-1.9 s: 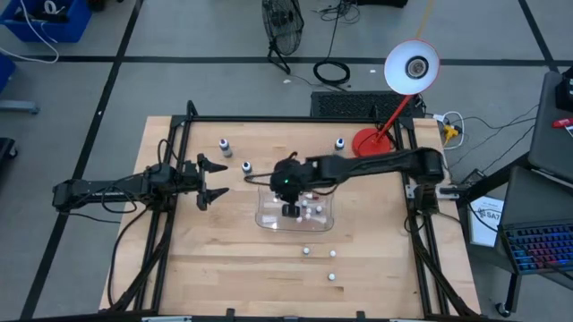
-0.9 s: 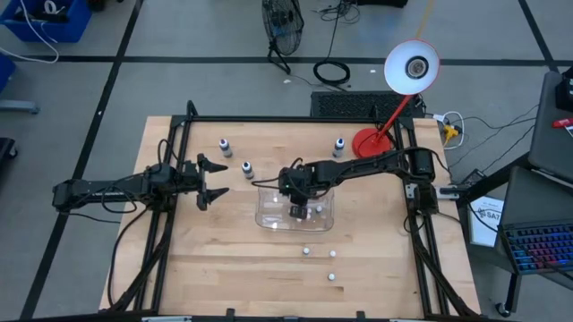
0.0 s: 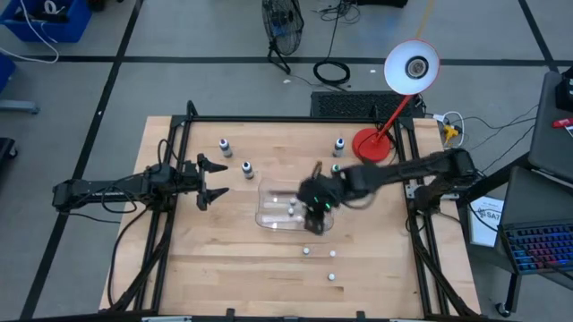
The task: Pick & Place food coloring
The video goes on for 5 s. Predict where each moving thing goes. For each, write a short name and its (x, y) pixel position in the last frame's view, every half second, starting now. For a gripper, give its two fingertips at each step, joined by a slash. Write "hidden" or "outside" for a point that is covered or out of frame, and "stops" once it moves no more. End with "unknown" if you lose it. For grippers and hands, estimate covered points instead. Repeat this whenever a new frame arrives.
small white-capped food coloring bottle: (332, 254) hidden hidden hidden hidden hidden hidden hidden hidden (294, 185) hidden
robot's right gripper: (301, 215)/(304, 206) (328, 255)/(332, 246) (328, 258)/(330, 248) (335, 258)/(338, 249) (331, 258)/(333, 249) (330, 256)/(332, 248) (333, 253)/(333, 250) (324, 248)/(324, 245) (302, 200)/(302, 197) (292, 190)/(292, 187) (294, 196)/(295, 193)

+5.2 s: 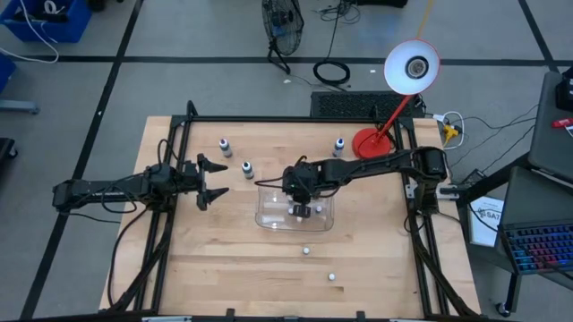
robot's right gripper: (293, 195)/(293, 192) (292, 193)/(292, 190) (297, 192)/(298, 189) (302, 195)/(302, 192) (304, 197)/(304, 194) (301, 199)/(303, 191) (297, 196)/(299, 187) (318, 270)/(318, 259) (328, 285)/(327, 274) (334, 282)/(334, 272) (331, 281)/(332, 272)

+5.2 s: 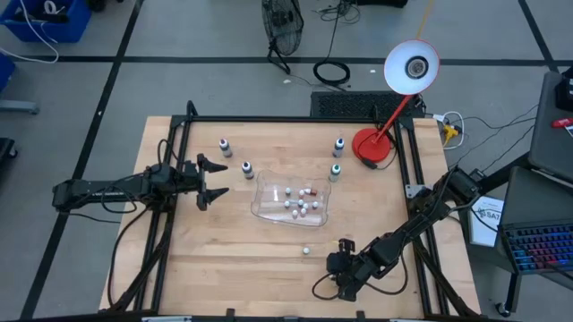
small green food coloring bottle: (288, 191) (288, 191) (288, 191) (288, 191) hidden hidden hidden hidden (278, 182) stops
small white-capped food coloring bottle: hidden hidden hidden (310, 232) hidden hidden hidden hidden hidden hidden (291, 193)
robot's right gripper: (330, 280)/(331, 271) (328, 282)/(328, 274) (328, 276)/(328, 273) (304, 215)/(304, 212) (289, 192)/(289, 189) (288, 192)/(288, 189) (289, 187)/(289, 185) (289, 189)/(289, 184) (285, 186)/(286, 179) (298, 241)/(296, 232) (304, 255)/(302, 246)

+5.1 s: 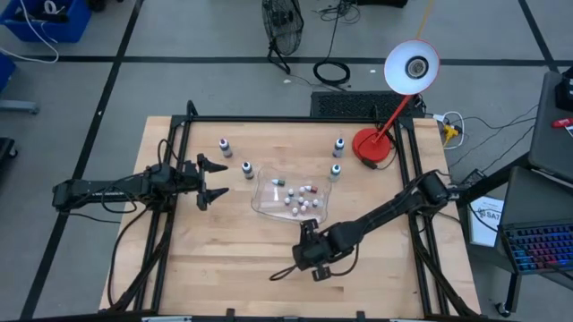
small white-capped food coloring bottle: hidden hidden hidden (289, 233) hidden hidden hidden hidden (299, 191) stops
robot's right gripper: (304, 255)/(302, 247) (304, 255)/(302, 246) (304, 256)/(302, 249) (299, 257)/(298, 254) (285, 182)/(285, 179) (292, 183)/(293, 181) (293, 186)/(294, 182) (293, 187)/(294, 178) (305, 169)/(308, 160) (315, 155)/(318, 146) (334, 140)/(341, 134)

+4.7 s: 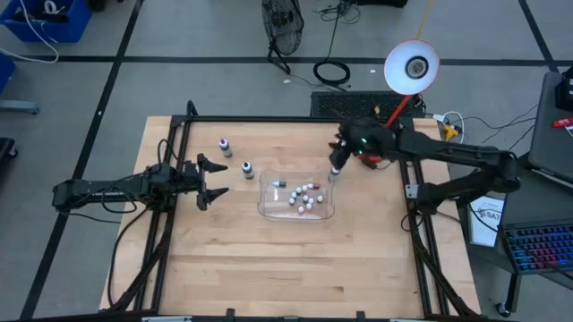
large blue food coloring bottle: (338, 148) hidden hidden hidden (326, 151) (319, 178) hidden hidden (321, 202) stops
robot's right gripper: (326, 142)/(332, 135) (335, 141)/(343, 135) (334, 146)/(341, 141) (335, 147)/(340, 143) (328, 144)/(332, 139) (318, 179)/(321, 173) (318, 186)/(320, 179) (318, 188)/(320, 181) (315, 189)/(321, 177) (323, 168)/(330, 158) (335, 161)/(344, 152)

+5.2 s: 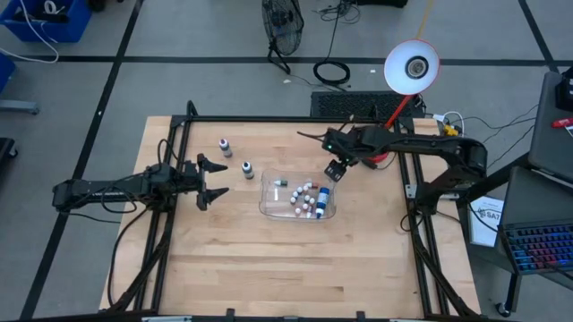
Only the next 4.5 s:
robot's right gripper: (335, 164)/(343, 154) (332, 172)/(339, 162) (338, 171)/(342, 165) (339, 160)/(343, 154) (319, 176)/(321, 168) (323, 181)/(326, 174) (325, 186)/(328, 179) (322, 192)/(327, 179) (323, 183)/(329, 170) (342, 174)/(348, 159)

